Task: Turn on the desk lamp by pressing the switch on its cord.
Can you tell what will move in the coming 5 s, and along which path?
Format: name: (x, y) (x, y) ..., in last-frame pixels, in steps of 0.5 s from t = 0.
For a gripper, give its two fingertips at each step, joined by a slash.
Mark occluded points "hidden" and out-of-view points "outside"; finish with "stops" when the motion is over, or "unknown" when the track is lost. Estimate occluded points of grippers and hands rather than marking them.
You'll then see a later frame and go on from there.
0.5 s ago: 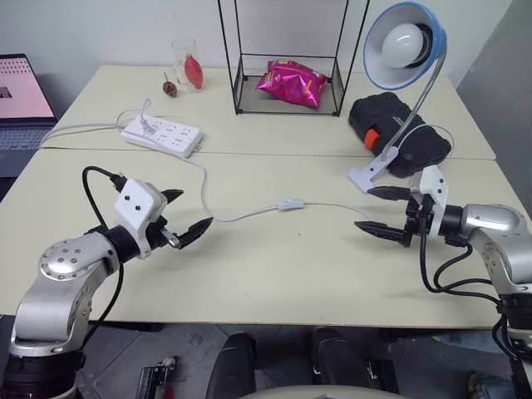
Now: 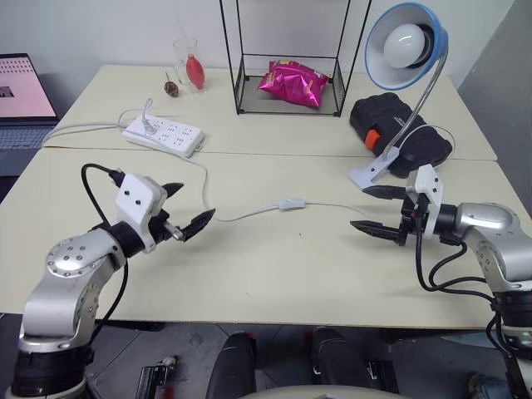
white inline cord switch: (292, 204) (292, 204) (292, 204) (292, 204) (293, 204) (292, 202) (290, 186) stops
left gripper: (184, 185)/(216, 209) (221, 184)/(246, 208) (258, 184)/(277, 207) (278, 196)/(293, 214) (281, 200)/(293, 214) (282, 199)/(291, 211) (282, 185)/(289, 196) stops
right gripper: (362, 190)/(350, 222) (357, 190)/(342, 222) (352, 190)/(335, 223) (353, 194)/(334, 229) (353, 195)/(333, 229) (348, 200)/(328, 229) (317, 215)/(301, 222) (284, 185)/(288, 194) (284, 178)/(292, 196) (285, 182)/(290, 194) (285, 186)/(288, 193)

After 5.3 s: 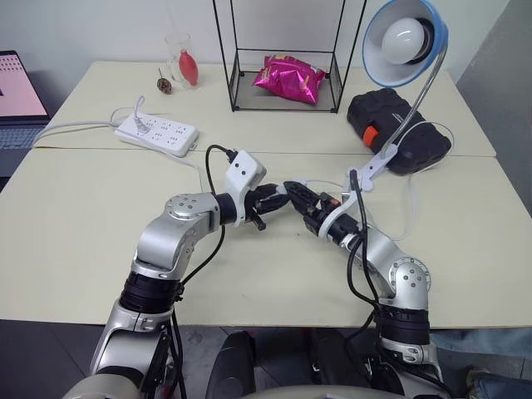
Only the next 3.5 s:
white inline cord switch: (291, 186) (290, 189) (290, 187) (291, 186) (292, 190) (295, 202) (296, 205) (297, 208)
left gripper: (283, 187)/(291, 197) (283, 189)/(292, 198) (282, 188)/(291, 198) (281, 188)/(290, 198) (282, 191)/(291, 201) (282, 197)/(293, 211) (271, 191)/(286, 212) (260, 184)/(278, 213)
right gripper: (283, 183)/(287, 190) (286, 180)/(290, 190) (285, 184)/(289, 192) (283, 189)/(286, 194) (300, 204)/(294, 215) (333, 213)/(313, 242) (342, 199)/(323, 231) (351, 185)/(333, 221)

